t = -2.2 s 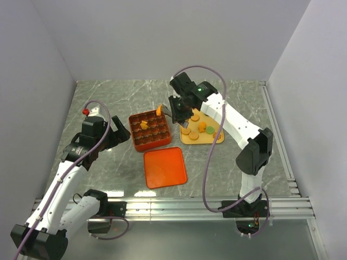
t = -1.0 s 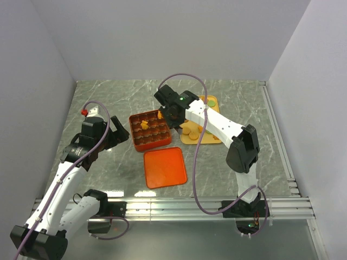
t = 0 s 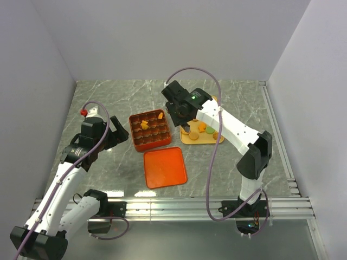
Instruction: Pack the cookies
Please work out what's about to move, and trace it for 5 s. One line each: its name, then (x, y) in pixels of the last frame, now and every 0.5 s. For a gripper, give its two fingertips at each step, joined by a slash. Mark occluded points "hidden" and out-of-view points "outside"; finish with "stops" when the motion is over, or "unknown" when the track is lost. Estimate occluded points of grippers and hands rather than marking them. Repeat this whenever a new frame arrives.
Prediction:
metal tongs: (178, 118) (192, 115) (189, 116) (188, 117) (188, 120) (190, 113) (184, 113) (171, 120) (168, 125) stops
orange leaf-shaped cookie: hidden (184, 113) hidden hidden hidden (184, 105) (176, 106) (161, 115) (158, 121) (159, 123) (161, 123)
robot's right gripper: (178, 123)/(184, 121) (191, 121)/(198, 120) (188, 125)/(195, 123) (187, 125)/(195, 123) (188, 127)/(194, 126) (190, 121)/(195, 120) (185, 117)/(191, 117) (168, 128)/(173, 127) (169, 133)/(175, 132) (168, 133)/(174, 132) (167, 130)/(175, 128)

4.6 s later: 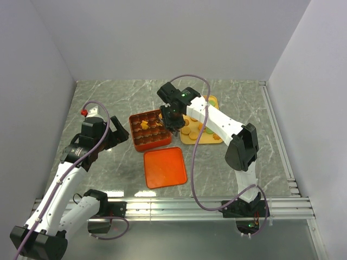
metal tongs: (169, 125) (169, 122) (170, 120) (183, 120) (191, 125) (190, 126) (189, 127) (189, 127) (188, 120) (181, 115) (166, 118)
orange swirl cookie: (185, 122) (185, 122) (185, 122) hidden (185, 122) hidden hidden hidden hidden (172, 110) (154, 114)
robot's right gripper: (167, 132)/(174, 130) (167, 129)/(176, 128) (169, 125)/(178, 124) (186, 127)/(195, 126) (191, 133)/(199, 131) (190, 135)/(198, 133) (188, 134)/(197, 132) (189, 134)/(195, 133) (188, 125)/(193, 124) (179, 122)/(185, 121) (162, 125)/(167, 123)

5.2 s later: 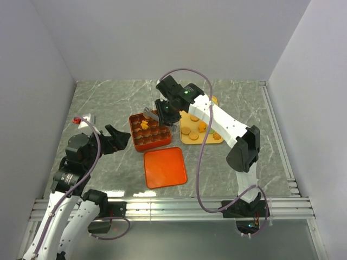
metal tongs: (160, 119) (160, 118) (160, 119) (160, 117) (162, 113) (176, 105) (191, 99) (190, 101) (189, 102) (189, 104) (190, 106)
robot's right gripper: (161, 126)/(166, 124) (161, 124)/(166, 123) (161, 125)/(168, 124) (161, 125)/(168, 123) (160, 121)/(168, 119) (177, 110)/(185, 109) (189, 104)/(197, 103) (189, 107)/(196, 106) (188, 109)/(196, 108) (187, 110)/(195, 109) (189, 115)/(195, 115)

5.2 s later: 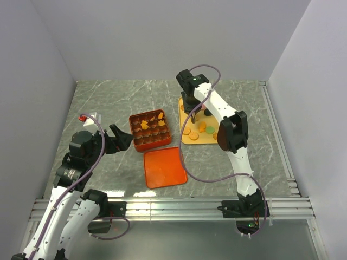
metal tongs: (190, 107) (193, 101) (184, 107) (165, 119) (163, 125) (163, 125) (163, 125) (162, 124) (162, 123) (163, 122) (160, 120)
orange flower-shaped cookie: hidden (187, 94) (174, 100) (152, 116) (150, 121) stops
robot's right gripper: (190, 114)/(195, 114) (193, 106)/(198, 106) (183, 114)/(189, 113) (166, 128)/(171, 127) (163, 134)/(169, 133) (163, 134)/(168, 133) (163, 134)/(168, 133) (160, 133)/(166, 131) (160, 132)/(167, 130) (162, 130)/(169, 129) (160, 128)/(168, 126)

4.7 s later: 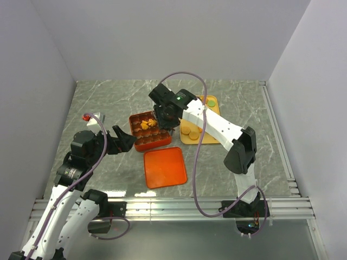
metal tongs: (163, 121) (158, 119) (160, 125) (158, 120) (187, 111) (207, 105) (207, 105) (208, 106) (210, 108) (210, 107) (209, 100)
robot's right gripper: (162, 129)/(170, 128) (157, 126)/(164, 124) (158, 134)/(165, 132) (158, 127)/(164, 125) (186, 116)/(192, 116) (206, 112)/(213, 112) (208, 112)/(215, 111) (209, 115)/(217, 114) (208, 114)/(216, 114) (209, 114)/(215, 114) (210, 105)/(216, 105)

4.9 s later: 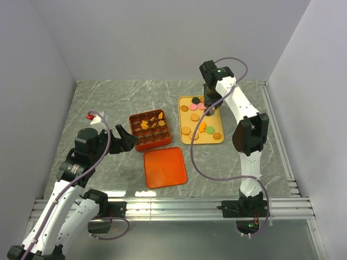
metal tongs: (210, 102) (195, 98) (153, 117) (152, 126) (152, 127) (150, 127) (150, 125) (148, 122) (140, 126) (142, 132) (150, 135)
green round cookie: hidden hidden (134, 114) (136, 124) (136, 125) (134, 129) (134, 129) (134, 129) (134, 129) hidden (137, 126)
robot's left gripper: (122, 140)/(137, 138) (121, 140)/(137, 138) (121, 139)/(137, 137) (117, 138)/(133, 136) (114, 138)/(130, 134) (114, 138)/(130, 134) (114, 138)/(130, 134) (114, 138)/(130, 134) (115, 138)/(131, 135) (116, 138)/(133, 136) (117, 139)/(133, 136)
robot's right gripper: (210, 108)/(216, 108) (194, 104)/(200, 105) (154, 124)/(159, 124) (153, 132)/(158, 133) (152, 133)/(157, 134) (149, 133)/(156, 134) (150, 131)/(157, 133) (149, 125)/(155, 126) (138, 134)/(144, 135) (142, 136)/(147, 137) (148, 140)/(154, 140)

